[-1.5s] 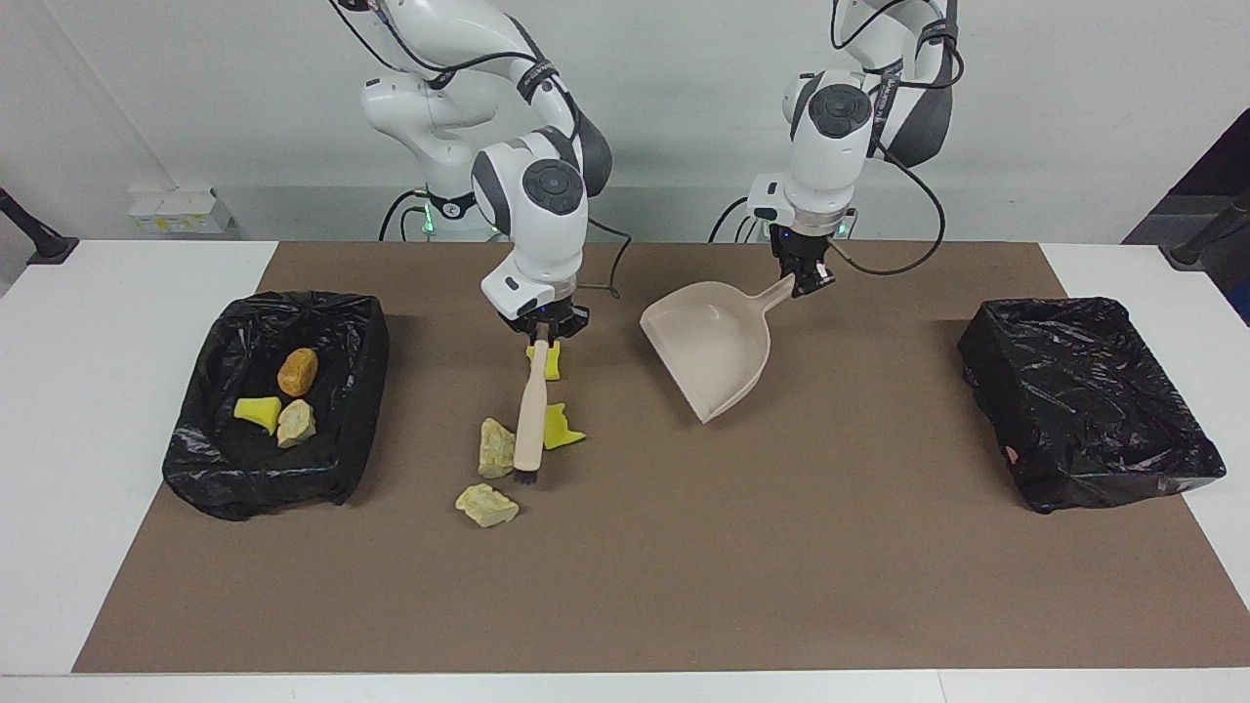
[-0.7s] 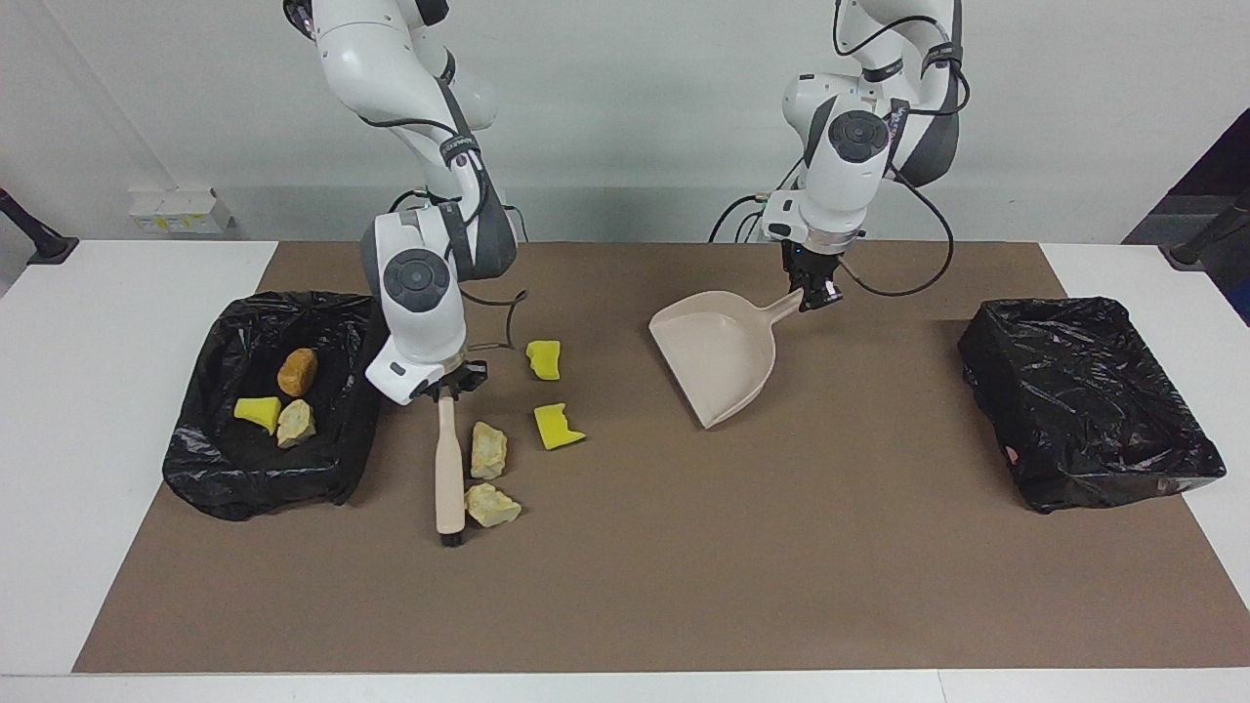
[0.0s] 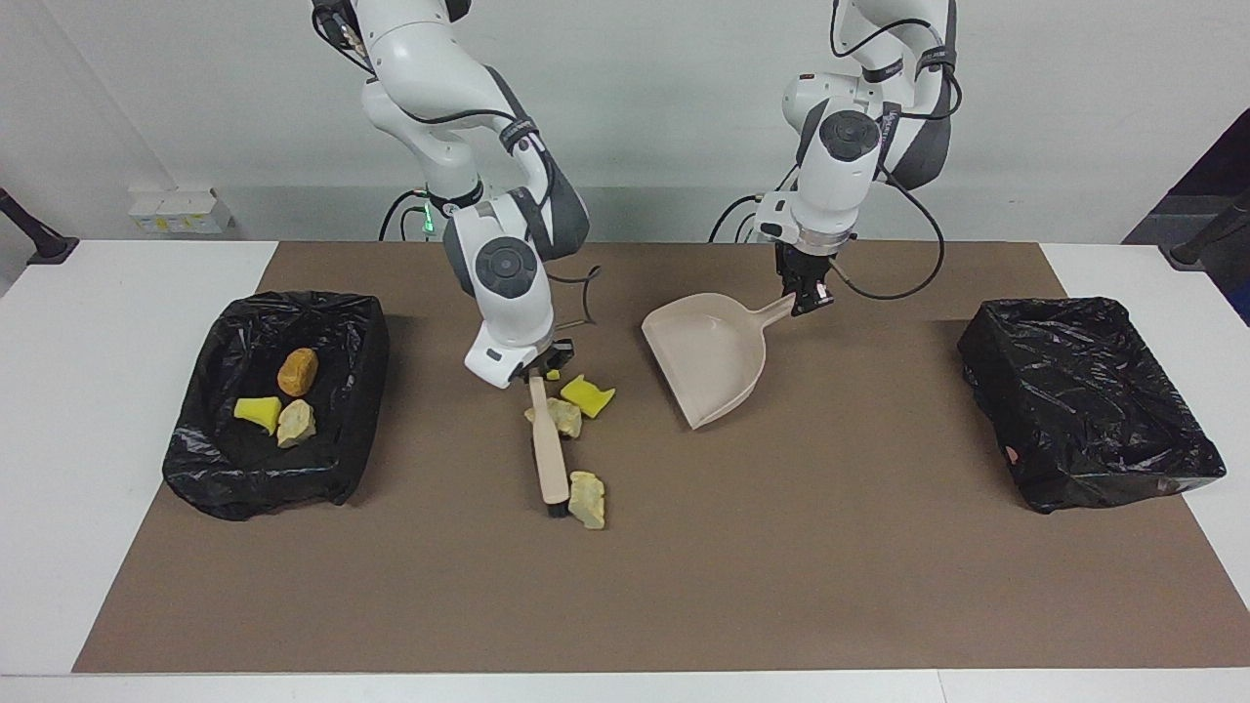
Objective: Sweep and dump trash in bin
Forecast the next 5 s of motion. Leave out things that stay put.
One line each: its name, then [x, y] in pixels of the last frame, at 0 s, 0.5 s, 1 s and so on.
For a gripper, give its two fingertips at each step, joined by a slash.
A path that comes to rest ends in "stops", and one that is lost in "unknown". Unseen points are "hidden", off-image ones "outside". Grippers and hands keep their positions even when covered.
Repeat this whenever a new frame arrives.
beige hand brush: [547, 441] [597, 407] [647, 372] [528, 371] [516, 355] [580, 359] [620, 353] [618, 359] [596, 422] [621, 509] [595, 458]
beige dustpan: [711, 353] [702, 355] [694, 357] [682, 354] [672, 357] [672, 357] [672, 357] [671, 357] [668, 355] [667, 350] [678, 361]
yellow sponge piece: [586, 396] [593, 382] [599, 367] [599, 368] [599, 365] [610, 349] [616, 336] [614, 339] [607, 355] hidden hidden
pale bread chunk: [557, 416] [570, 409] [584, 402] [584, 402] [592, 399] [625, 387] [649, 375] [652, 370] [646, 367] [645, 364] [656, 375]
bread chunk with golden crust: [586, 500] [617, 488] [648, 477] [649, 476] [649, 476] [649, 476] [649, 476] [649, 476] [649, 476] [649, 475] [650, 456]
robot's left gripper: [777, 301]/[786, 314] [772, 304]/[781, 317] [769, 303]/[779, 316] [753, 302]/[762, 315] [744, 306]/[753, 319] stops
robot's right gripper: [577, 358]/[591, 355] [628, 313]/[641, 308] [617, 317]/[631, 312] [504, 311]/[520, 308] [489, 303]/[504, 302] [552, 319]/[566, 318] [610, 301]/[623, 298] [595, 296]/[609, 293] [563, 371]/[579, 367] [572, 459]/[586, 452] [533, 446]/[540, 434]

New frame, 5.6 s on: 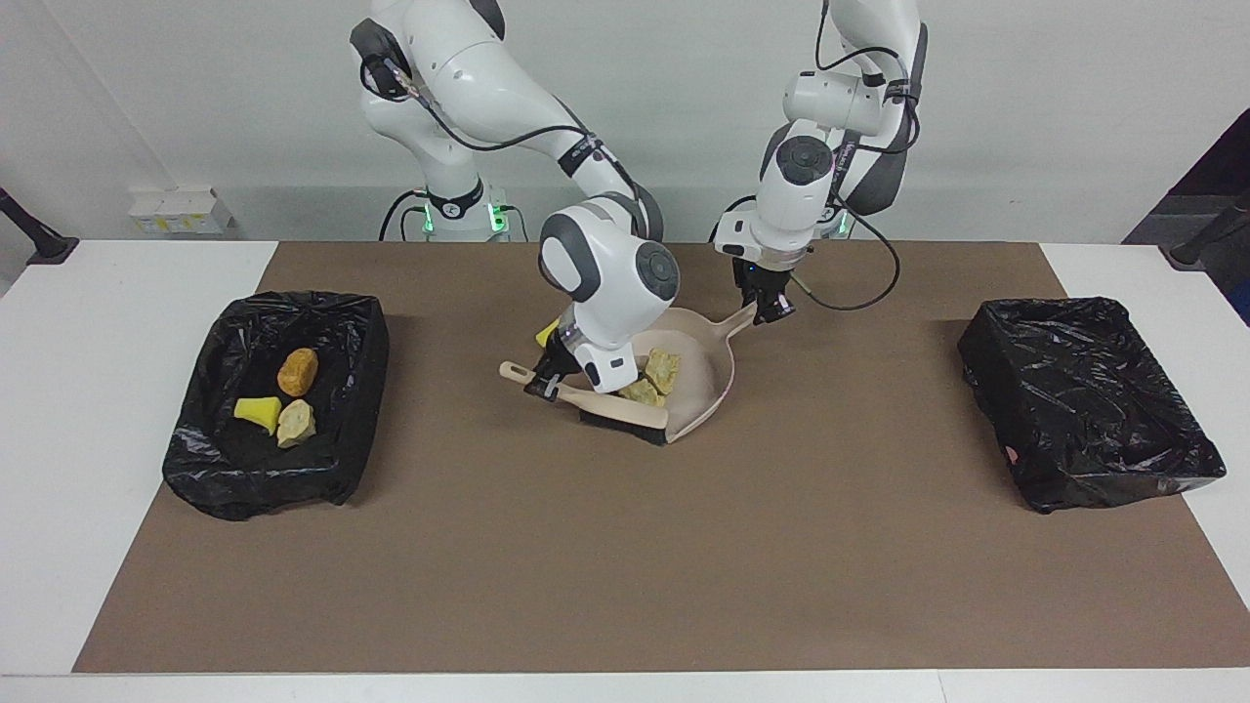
beige hand brush: [588, 400] [625, 342] [560, 338] [530, 332] [541, 321] [613, 333] [646, 334] [658, 323] [638, 326] [569, 355] [578, 341]
beige dustpan: [684, 365] [684, 365] [680, 357] [672, 346] [672, 346] [672, 346] [684, 355] [708, 362] [755, 368] [833, 382] [988, 364]
yellow sponge piece: [557, 338] [557, 338] [557, 338] [557, 338] [570, 336] [611, 334] [639, 343] [680, 372] [732, 388] [816, 405] [980, 389]
yellow sponge piece: hidden [609, 346] [607, 342] [606, 340] [605, 340] [641, 337] [664, 339] [687, 343] [729, 351] [804, 364] [954, 347]
pale bread chunk: [662, 369] [689, 332] [684, 347] [678, 340] [678, 340] [684, 340] [701, 344] [722, 350] [768, 352] [845, 362] [994, 346]
bread chunk with golden crust: [641, 392] [672, 348] [662, 373] [653, 364] [652, 363] [662, 363] [689, 377] [717, 384] [769, 388] [855, 399] [1013, 377]
robot's left gripper: [747, 311]/[757, 323] [747, 311]/[757, 323] [754, 312]/[761, 326] [752, 311]/[757, 325] [751, 311]/[757, 325] [752, 311]/[757, 325] [760, 314]/[766, 328] [780, 317]/[788, 331] [821, 309]/[832, 322] [887, 307]/[903, 319] [1008, 286]/[1029, 295]
robot's right gripper: [530, 391]/[535, 378] [571, 319]/[579, 309] [507, 291]/[520, 283] [506, 274]/[520, 272] [529, 269]/[543, 269] [604, 277]/[618, 276] [636, 284]/[651, 283] [647, 265]/[662, 263] [628, 267]/[644, 265] [553, 296]/[569, 294] [549, 292]/[565, 292]

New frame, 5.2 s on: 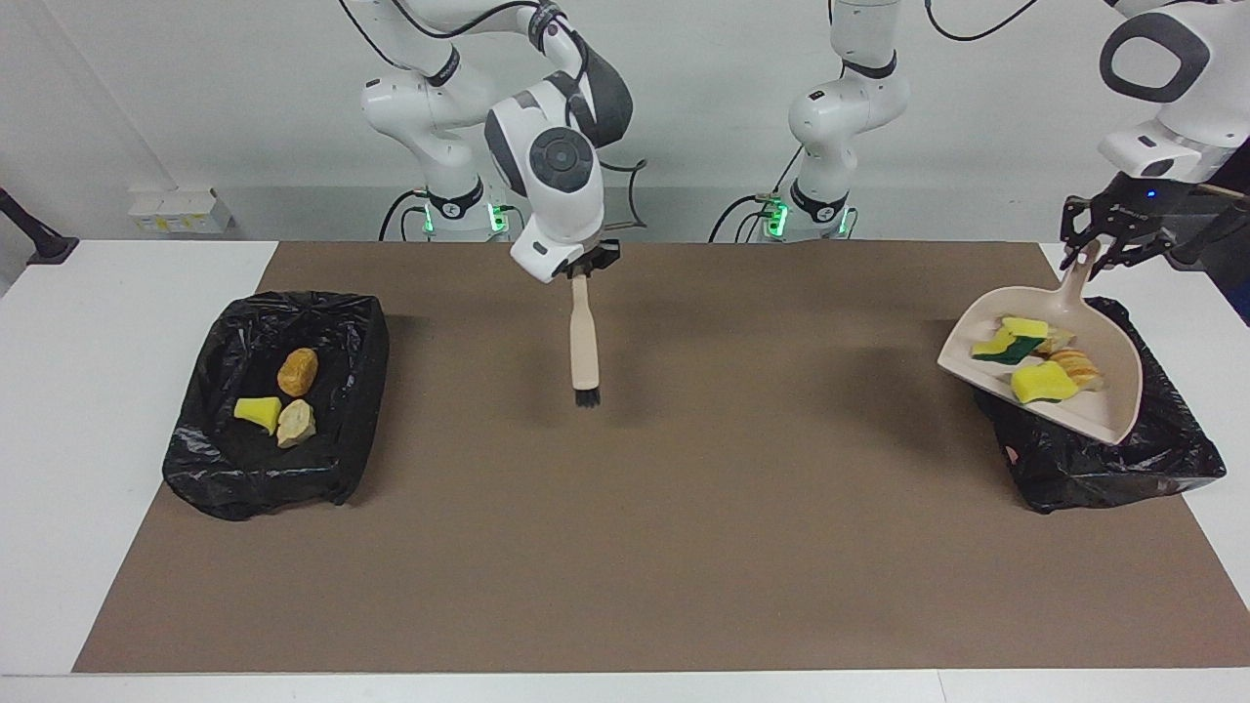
beige hand brush: [582, 336] [658, 293] [670, 299] stops
beige dustpan: [1047, 357] [1134, 332] [1148, 351] [1175, 344] [1193, 332] [1154, 369] [979, 426] [815, 463] [760, 477] [737, 475] [706, 471]
yellow sponge piece: [1043, 383] [1122, 359] [1106, 378] [1062, 394] [1060, 394] hidden [1060, 394] stops
yellow sponge piece: [1012, 340] [1093, 320] [1082, 343] [1029, 342] stops
pale bread chunk: [1051, 340] [1132, 309] [1125, 339] [1081, 364] [1080, 365] hidden [1080, 365] stops
bread chunk with golden crust: [1074, 369] [1159, 346] [1158, 374] [1101, 413] stops
robot's left gripper: [1062, 269]/[1084, 278] [1169, 236]/[1193, 244] [1235, 255]/outside outside outside [1219, 254]/[1248, 263] [967, 320]/[991, 325] [770, 360]/[790, 363] [743, 380]/[762, 381] [723, 383]/[742, 384] [690, 374]/[709, 376]
robot's right gripper: [567, 277]/[582, 276] [640, 244]/[653, 244] [656, 254]/[669, 254] [658, 255]/[671, 255] [656, 256]/[680, 256] [630, 273]/[679, 277] [550, 282]/[604, 288] [442, 292]/[503, 295] [388, 292]/[451, 300] [368, 287]/[432, 297] [366, 288]/[431, 298]

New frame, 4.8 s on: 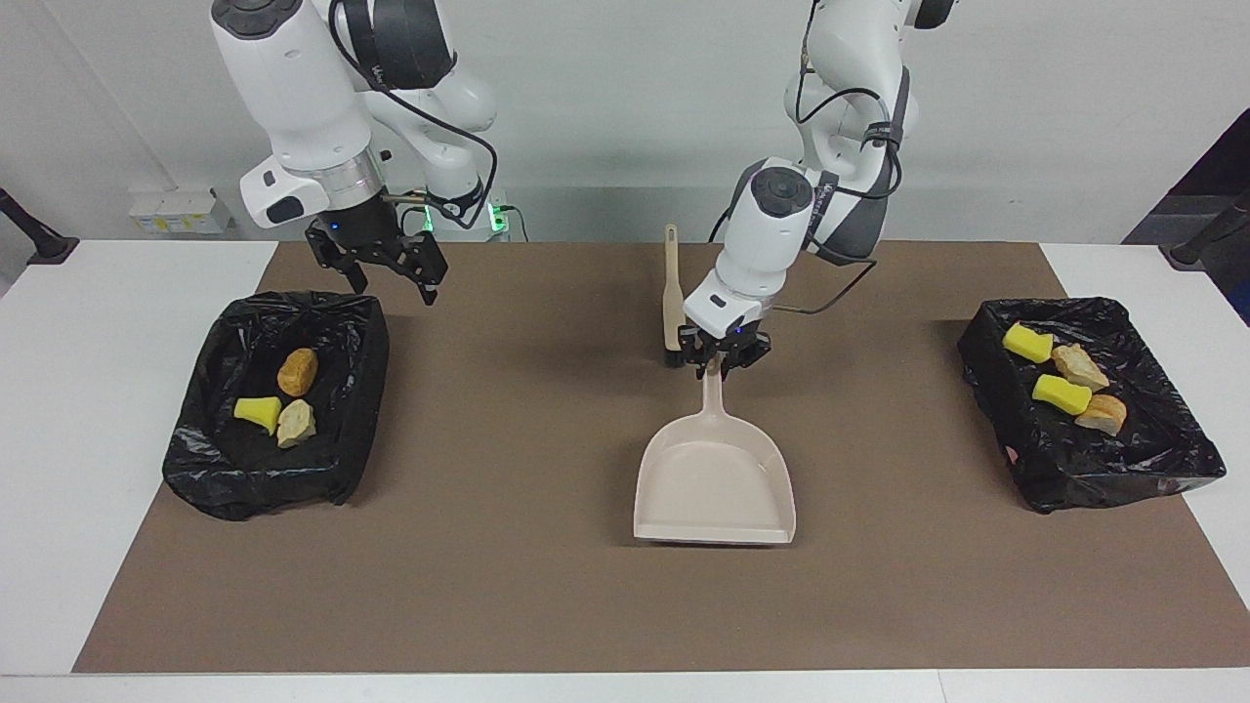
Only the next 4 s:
beige dustpan: [715, 471] [697, 471] stops
robot's left gripper: [702, 377]/[721, 378] [683, 379]/[702, 380] [677, 388]/[695, 389] [670, 390]/[715, 389] [773, 364]/[830, 360] [872, 334]/[931, 335] [933, 301]/[991, 304] [993, 227]/[1059, 233] [1010, 218]/[1078, 223]

